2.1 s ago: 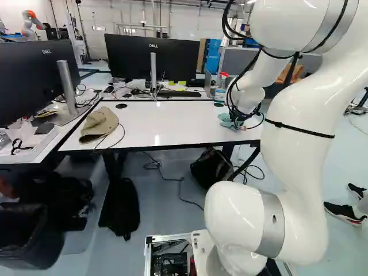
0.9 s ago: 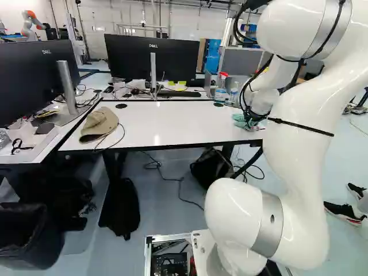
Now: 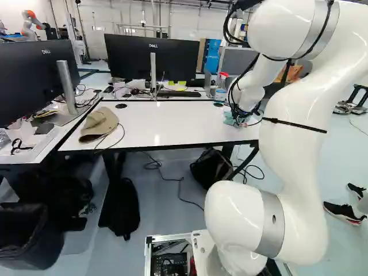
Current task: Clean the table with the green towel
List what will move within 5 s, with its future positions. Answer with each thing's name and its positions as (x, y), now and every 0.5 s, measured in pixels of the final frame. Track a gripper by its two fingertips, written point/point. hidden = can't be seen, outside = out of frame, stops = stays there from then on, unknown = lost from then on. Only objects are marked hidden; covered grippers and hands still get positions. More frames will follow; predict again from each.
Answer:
green towel: (235, 119) (234, 122) (236, 123) (239, 124) (235, 123) (229, 122) (221, 122) (215, 122) (214, 121) (216, 117) (221, 116)
robot's right gripper: (234, 119)/(237, 120) (233, 122)/(236, 123) (239, 125)/(242, 126) (243, 124)/(246, 125) (239, 120)/(242, 120) (231, 120)/(234, 120) (223, 120)/(226, 120) (217, 120)/(220, 120) (217, 120)/(220, 120) (218, 114)/(221, 115) (225, 114)/(228, 114)

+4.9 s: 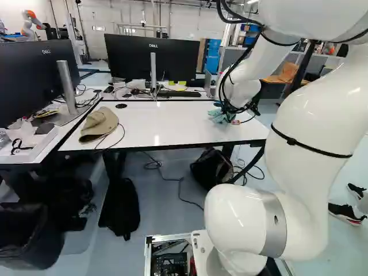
robot's right gripper: (224, 114)/(227, 114) (229, 113)/(232, 113) (227, 116)/(230, 117) (226, 120)/(229, 120) (226, 120)/(229, 121) (230, 119)/(233, 120) (225, 117)/(227, 118) (222, 120)/(225, 120) (226, 124)/(229, 124) (227, 121)/(229, 122) (220, 116)/(223, 116)

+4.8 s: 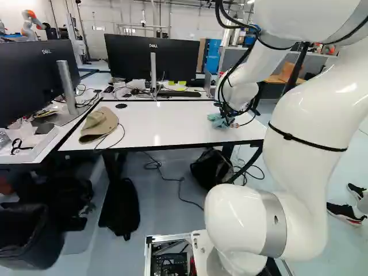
green towel: (220, 121) (213, 118) (211, 121) (210, 122) (208, 118) (205, 113) (199, 109) (193, 106) (190, 102) (189, 100) (189, 110)
robot's right gripper: (223, 118)/(226, 118) (217, 116)/(220, 116) (214, 119)/(217, 119) (213, 120)/(216, 120) (213, 116)/(216, 116) (209, 110)/(212, 110) (203, 106)/(205, 106) (196, 103)/(199, 103) (193, 100)/(196, 100) (192, 97)/(194, 97) (188, 97)/(198, 97)

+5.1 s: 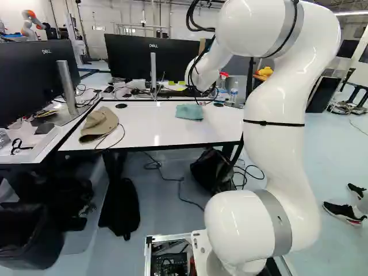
robot's right gripper: (187, 97)/(200, 97) (184, 96)/(203, 96) (188, 98)/(207, 99) (193, 101)/(213, 102) (198, 104)/(219, 105) (204, 107)/(226, 109) (205, 108)/(227, 110) (203, 110)/(225, 112) (199, 113)/(222, 115) (194, 118)/(218, 119) (191, 123)/(215, 123)

